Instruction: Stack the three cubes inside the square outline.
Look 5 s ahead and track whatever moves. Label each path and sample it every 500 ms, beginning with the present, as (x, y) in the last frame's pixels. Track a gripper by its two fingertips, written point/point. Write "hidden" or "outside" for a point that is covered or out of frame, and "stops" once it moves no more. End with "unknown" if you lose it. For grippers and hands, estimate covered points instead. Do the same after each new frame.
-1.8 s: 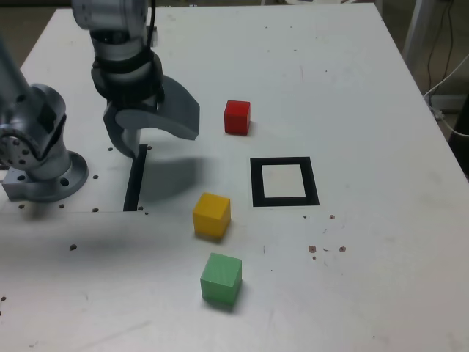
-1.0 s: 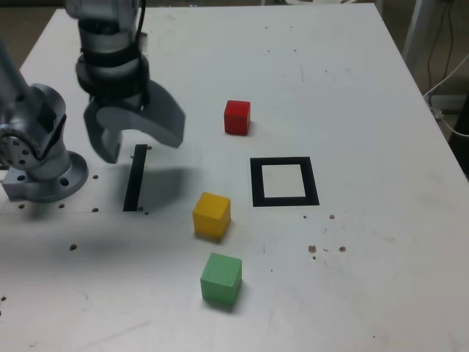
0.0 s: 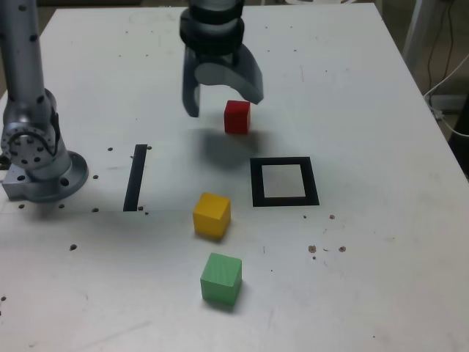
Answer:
red cube: (237, 118) (237, 118) (237, 118) (239, 115) (242, 112) (248, 118) (264, 147) (277, 165) (280, 169) stops
gripper: (254, 113)/(200, 108) (255, 120)/(210, 115) (253, 129)/(219, 124) (242, 118)/(227, 116) (243, 117)/(235, 117) (247, 113)/(238, 113) (271, 146)/(261, 146) (273, 172)/(263, 172) (281, 163)/(271, 164) (321, 164)/(266, 167) (317, 154)/(255, 155)

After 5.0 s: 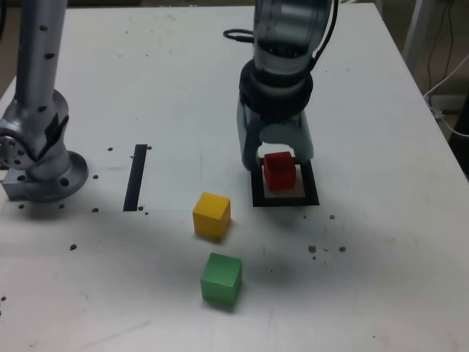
yellow cube: (212, 215) (212, 215) (212, 215) (212, 215) (207, 213) (209, 203) (234, 164) (256, 153) (277, 142) (284, 142) (282, 147)
gripper: (317, 154)/(255, 155) (271, 172)/(204, 155) (244, 227)/(181, 204) (240, 228)/(192, 211) (215, 218)/(194, 210) (207, 212)/(198, 209) (240, 159)/(231, 156) (274, 130)/(265, 129) (276, 137)/(267, 137) (275, 148)/(266, 148) (277, 153)/(268, 153)

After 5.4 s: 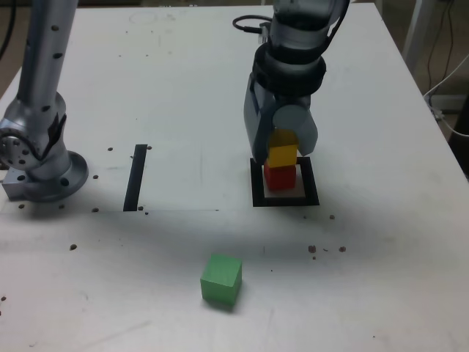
green cube: (221, 279) (221, 279) (221, 279) (221, 279) (221, 279) (221, 279) (221, 279) (220, 279) (221, 266) (243, 201) (265, 136)
gripper: (281, 152)/(266, 152) (288, 157)/(266, 157) (319, 154)/(259, 155) (328, 138)/(262, 142) (266, 183)/(194, 175) (249, 248)/(174, 233) (247, 282)/(188, 268) (230, 284)/(203, 277) (214, 278)/(206, 276) (214, 185)/(207, 184) (265, 123)/(258, 124)

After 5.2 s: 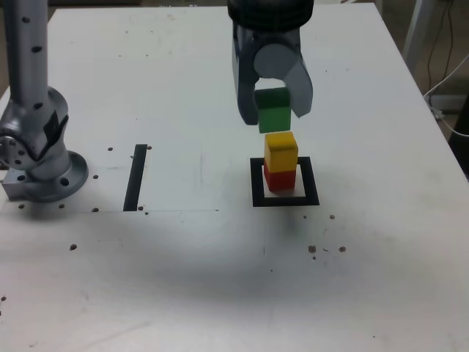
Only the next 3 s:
green cube: (273, 110) (281, 119) (284, 124) (285, 129) stops
gripper: (268, 114)/(262, 114) (274, 122)/(268, 122) (278, 127)/(272, 127) (296, 133)/(273, 134) (337, 133)/(269, 135) (324, 122)/(256, 122) (258, 119)/(186, 116)

